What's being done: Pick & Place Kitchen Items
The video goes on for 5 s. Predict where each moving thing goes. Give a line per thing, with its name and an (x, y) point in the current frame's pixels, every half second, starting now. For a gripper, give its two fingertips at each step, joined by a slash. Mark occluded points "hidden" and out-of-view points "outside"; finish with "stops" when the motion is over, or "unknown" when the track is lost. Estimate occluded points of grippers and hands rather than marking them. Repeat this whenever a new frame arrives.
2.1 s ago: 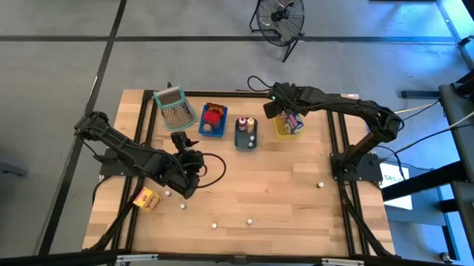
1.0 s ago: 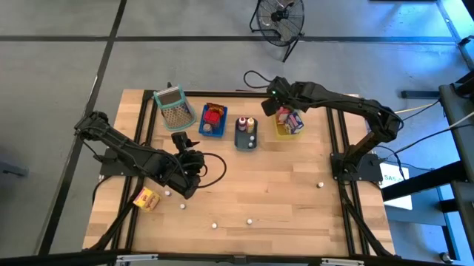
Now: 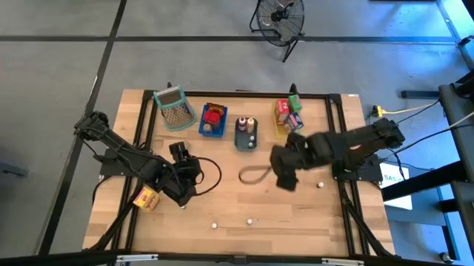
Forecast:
robot's left gripper: (196, 158)/(199, 171) (201, 158)/(205, 172) (201, 158)/(205, 172) (201, 159)/(204, 172) (201, 160)/(204, 174) (202, 160)/(204, 174) (202, 160)/(205, 174) (201, 160)/(203, 174) (205, 165)/(207, 179) stops
robot's right gripper: (279, 171)/(282, 158) (291, 202)/(294, 188) (304, 197)/(309, 185) (304, 195)/(311, 183) (317, 183)/(327, 175) (319, 183)/(330, 179) (318, 184)/(329, 180) (315, 186)/(326, 182) stops

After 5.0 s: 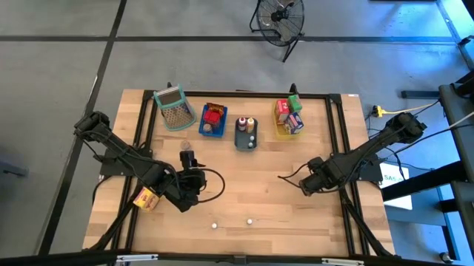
robot's left gripper: (205, 166)/(207, 180) (205, 166)/(207, 180) (206, 167)/(207, 180) (206, 167)/(207, 180) (206, 167)/(207, 180) (206, 172)/(206, 186) (208, 173)/(208, 187) (206, 172)/(205, 185) (197, 163)/(198, 177) (194, 161)/(195, 175) (190, 159)/(192, 174)
robot's right gripper: (314, 186)/(325, 182) (313, 186)/(324, 182) (315, 187)/(324, 184) (318, 187)/(323, 185) (319, 187)/(321, 185) (306, 187)/(309, 186) (285, 165)/(287, 163) (264, 145)/(266, 143) (258, 136)/(260, 134) (253, 130)/(256, 129) (252, 131)/(254, 130)

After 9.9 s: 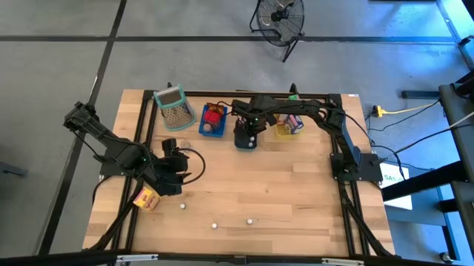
robot's left gripper: (189, 159)/(191, 173) (189, 159)/(191, 173) (189, 159)/(191, 173) (189, 160)/(191, 174) (189, 160)/(190, 174) (188, 164)/(189, 178) (189, 162)/(189, 176) (190, 155)/(191, 172) (188, 147)/(189, 166) (180, 140)/(182, 159) (180, 138)/(182, 155)
robot's right gripper: (252, 135)/(255, 134) (251, 135)/(256, 133) (250, 136)/(255, 133) (253, 135)/(258, 133) (250, 135)/(255, 132) (248, 160)/(251, 154) (257, 192)/(258, 184) (259, 197)/(261, 189) (259, 196)/(260, 188) (281, 186)/(282, 178) (296, 167)/(300, 160)

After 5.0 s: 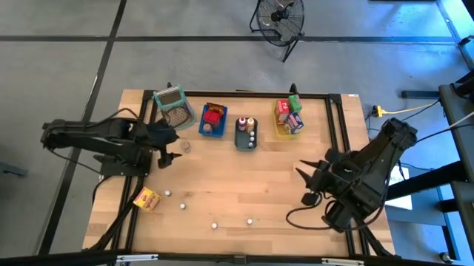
robot's left gripper: (180, 138)/(182, 155) (178, 133)/(188, 144) (177, 139)/(188, 148) (182, 140)/(193, 149) (181, 143)/(192, 152) (185, 144)/(193, 151) (186, 146)/(191, 151) (197, 149)/(201, 156) (211, 129)/(215, 135) (219, 128)/(224, 134) (214, 126)/(221, 131)

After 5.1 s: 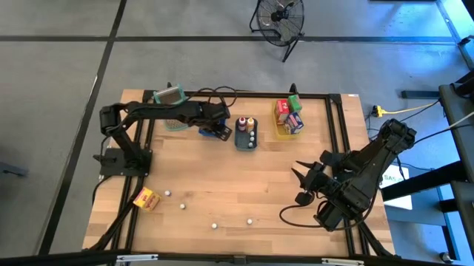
robot's left gripper: (215, 127)/(221, 131) (215, 126)/(222, 129) (215, 126)/(222, 129) (216, 131)/(223, 134) (216, 131)/(223, 134) (216, 130)/(225, 134) (219, 130)/(228, 134) (221, 130)/(229, 135) (212, 155)/(217, 165) (203, 179)/(203, 192) (203, 183)/(203, 196)

